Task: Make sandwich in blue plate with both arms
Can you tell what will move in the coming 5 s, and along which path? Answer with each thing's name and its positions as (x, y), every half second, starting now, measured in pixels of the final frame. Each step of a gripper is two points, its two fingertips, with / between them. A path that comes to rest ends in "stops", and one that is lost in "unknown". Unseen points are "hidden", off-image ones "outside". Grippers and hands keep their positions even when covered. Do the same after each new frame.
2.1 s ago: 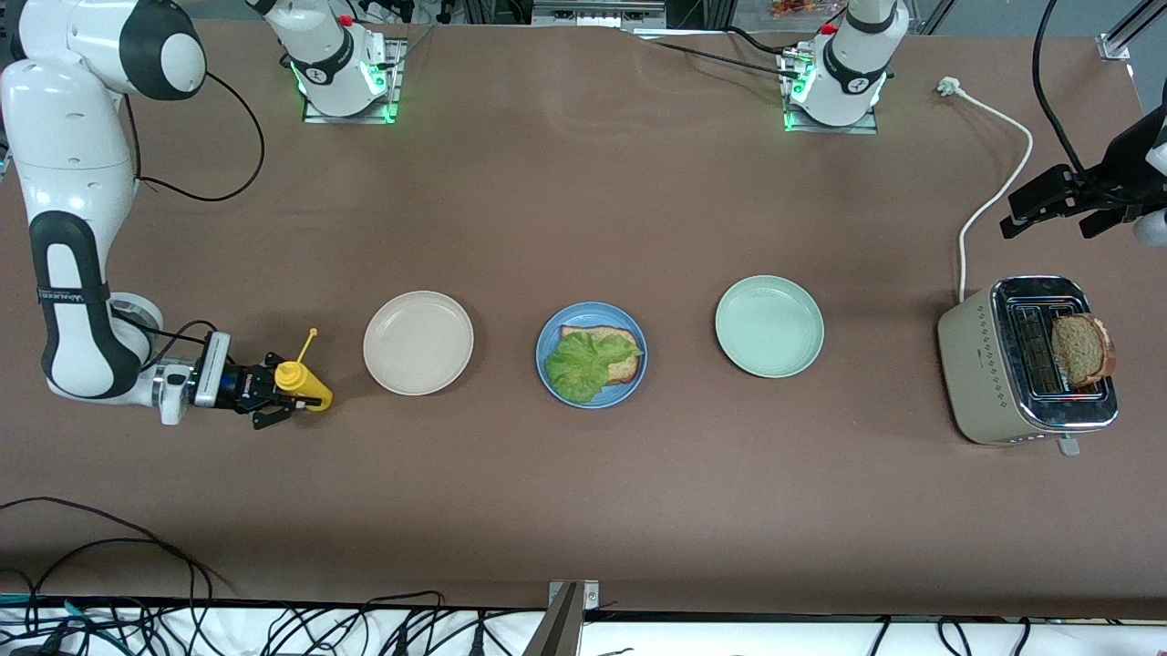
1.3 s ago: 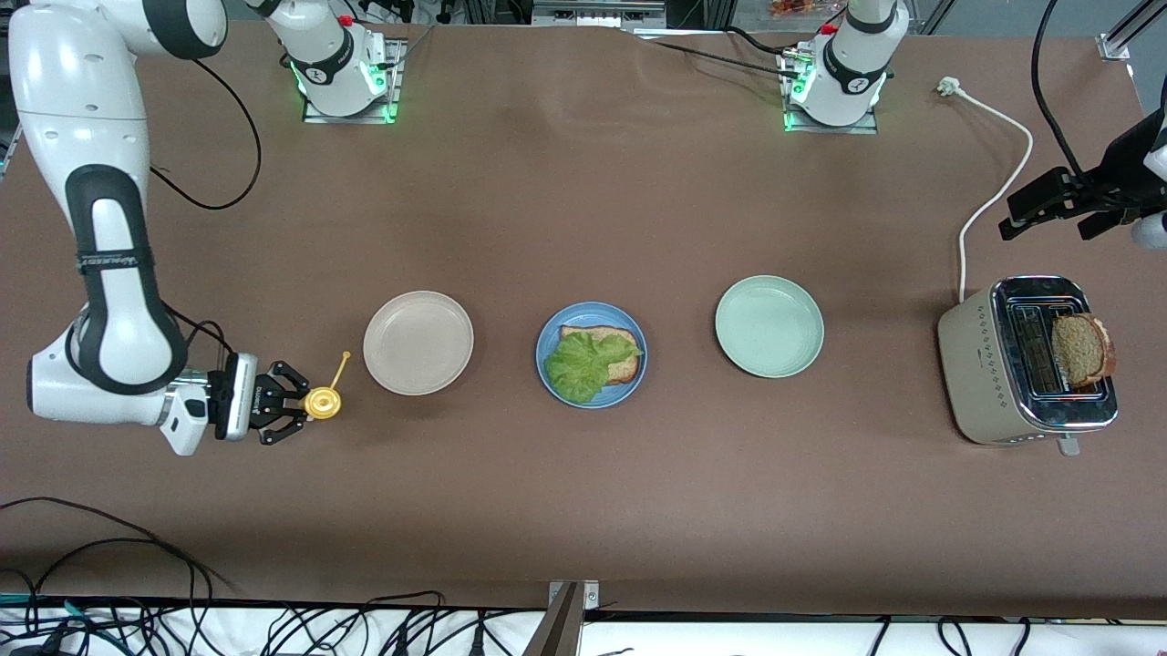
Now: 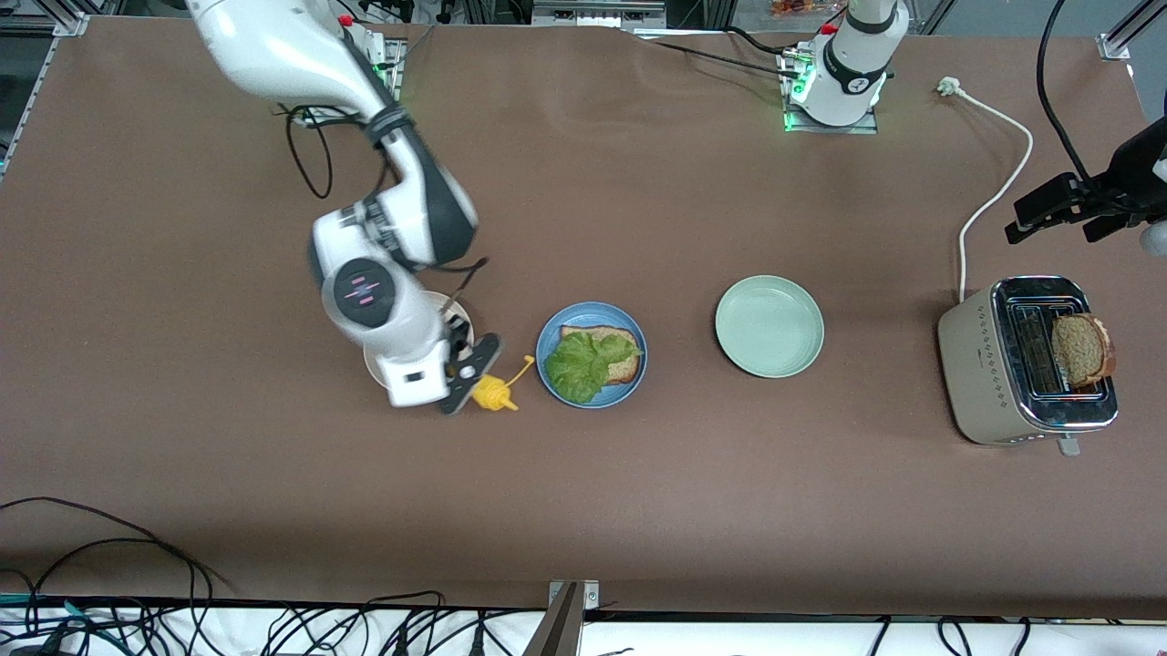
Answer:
yellow mustard bottle: (485, 390) (518, 350) (519, 344) (514, 345) (512, 347) (501, 354) (475, 370) (408, 367) (344, 361) (299, 350) (293, 343)
robot's left gripper: (1011, 235)/(1083, 234) (1011, 235)/(1083, 234) (1011, 235)/(1083, 234) (1011, 235)/(1082, 234) (1010, 235)/(1082, 234) (997, 241)/(1068, 241) (984, 247)/(1054, 248) (977, 244)/(1047, 246) stops
robot's right gripper: (446, 374)/(452, 365) (490, 344)/(495, 337) (488, 346)/(491, 339) (482, 351)/(484, 344) (480, 353)/(482, 346) (469, 357)/(473, 349) (436, 361)/(441, 352) (393, 367)/(398, 357) (340, 359)/(342, 349) (306, 356)/(306, 346) (312, 352)/(311, 342)

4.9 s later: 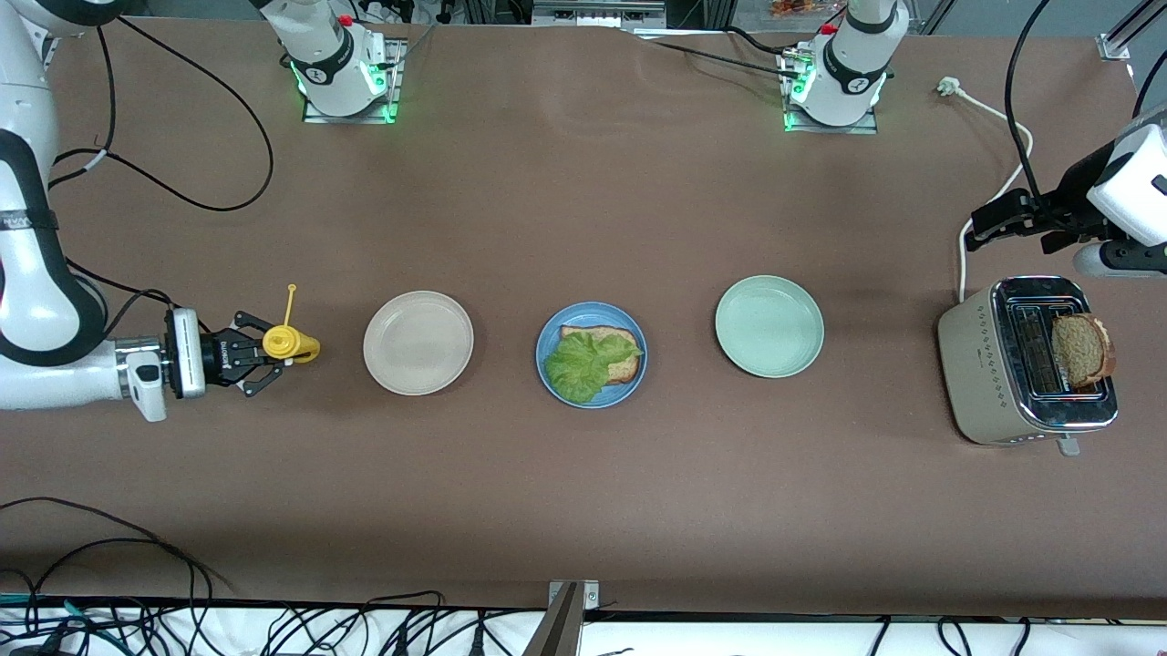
yellow mustard bottle: (292, 343) (300, 346) (309, 350) stops
robot's left gripper: (971, 242)/(1041, 245) (965, 242)/(1036, 246) (944, 240)/(1017, 247) (972, 246)/(1048, 250) (1026, 283)/(1099, 280) (1054, 325)/(1125, 326) (1082, 350)/(1148, 354) (1077, 348)/(1138, 353) (1061, 347)/(1115, 351) (1083, 338)/(1094, 339) (1095, 338)/(1101, 338)
robot's right gripper: (309, 352)/(308, 342) (326, 357)/(325, 348) (337, 361)/(336, 353) (338, 364)/(337, 356) (333, 380)/(330, 343) (310, 397)/(308, 350) (279, 402)/(277, 355) (235, 407)/(237, 355) (208, 399)/(216, 343) (186, 383)/(206, 326) (186, 364)/(224, 317)

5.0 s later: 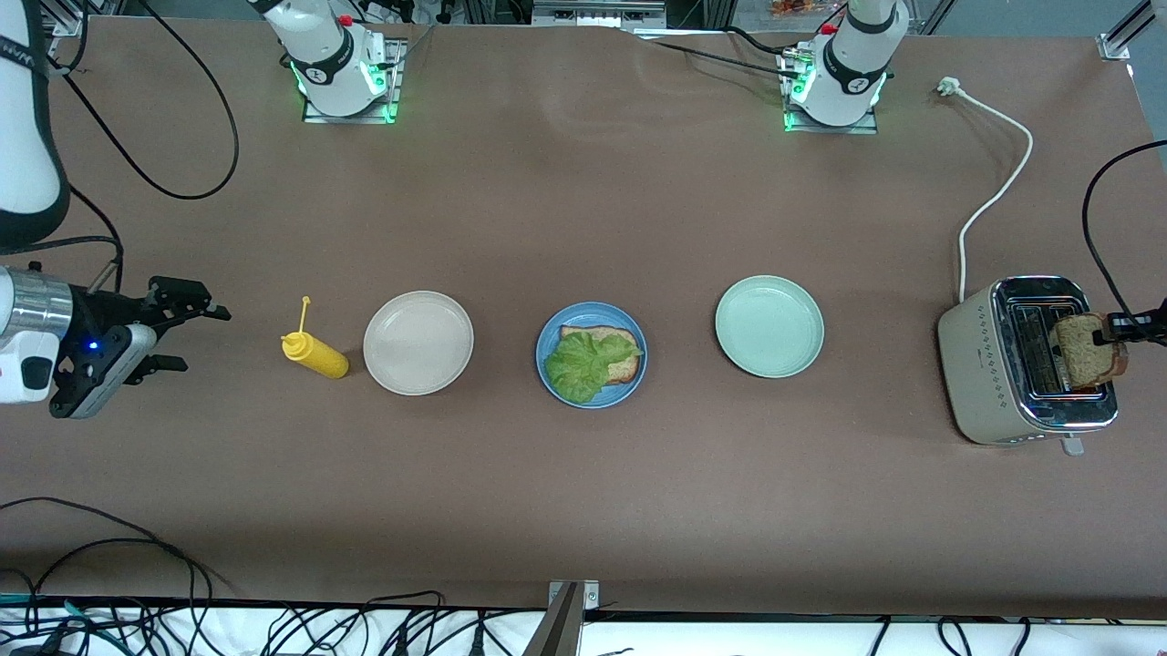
slice of brown bread: (1090, 350) (1109, 348) (1120, 350) (1078, 353) (1010, 352) (920, 347) (830, 334) (748, 333) (668, 338) (607, 342) (586, 346)
robot's left gripper: (1097, 338)/(1102, 338) (1137, 336)/(1143, 337) (1153, 328)/(1160, 329) (1104, 331)/(1111, 332) (1037, 327)/(1043, 328) (935, 325)/(941, 326) (842, 313)/(848, 313) (753, 314)/(758, 315) (672, 321)/(677, 322) (613, 325)/(618, 325) (597, 327)/(602, 327)
robot's right gripper: (185, 363)/(225, 316) (160, 342)/(217, 318) (163, 304)/(227, 294) (114, 269)/(181, 263) (132, 256)/(202, 252) (108, 279)/(182, 276) (98, 267)/(171, 266) (91, 264)/(163, 264) stops

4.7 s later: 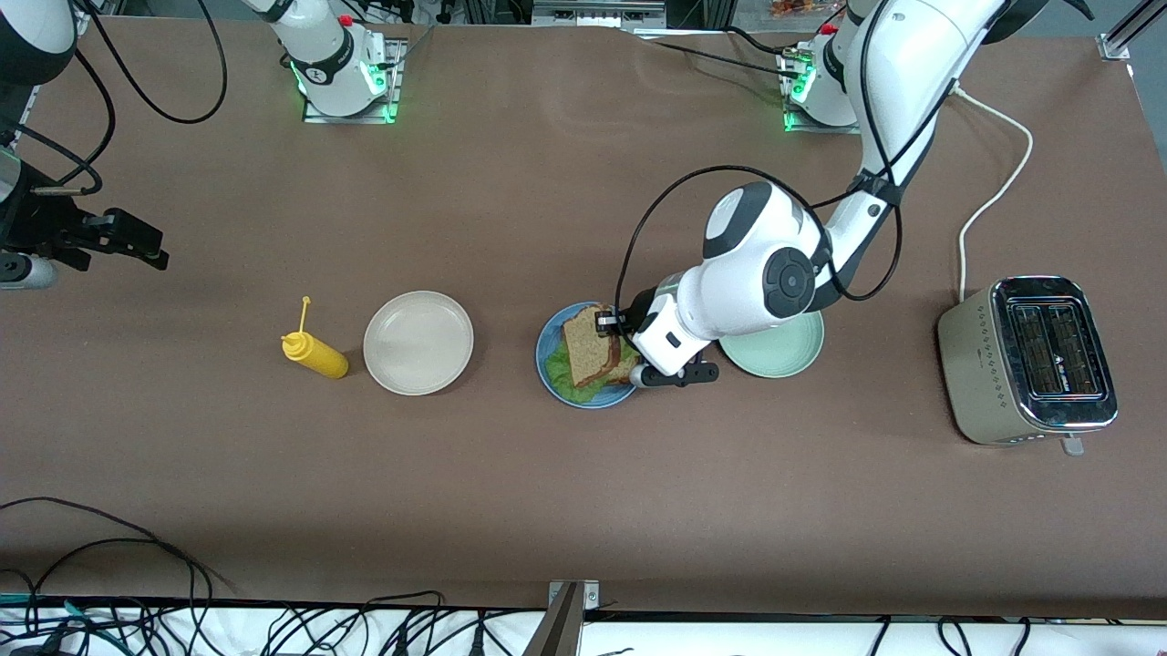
robot's left gripper: (601, 328)/(606, 328) (591, 333)/(596, 332) (585, 334)/(598, 333) (581, 336)/(626, 333) (610, 327)/(660, 326) (669, 310)/(725, 309) (764, 281)/(828, 278) (858, 246)/(927, 248) (914, 218)/(986, 221) (945, 215)/(1020, 217) (955, 228)/(1028, 233)
robot's right gripper: (89, 264)/(161, 263) (90, 264)/(162, 263) (90, 264)/(162, 263) (90, 264)/(162, 263) (90, 264)/(162, 263) (90, 264)/(162, 263) (84, 263)/(156, 264) (65, 261)/(138, 264) (55, 260)/(130, 264) stops

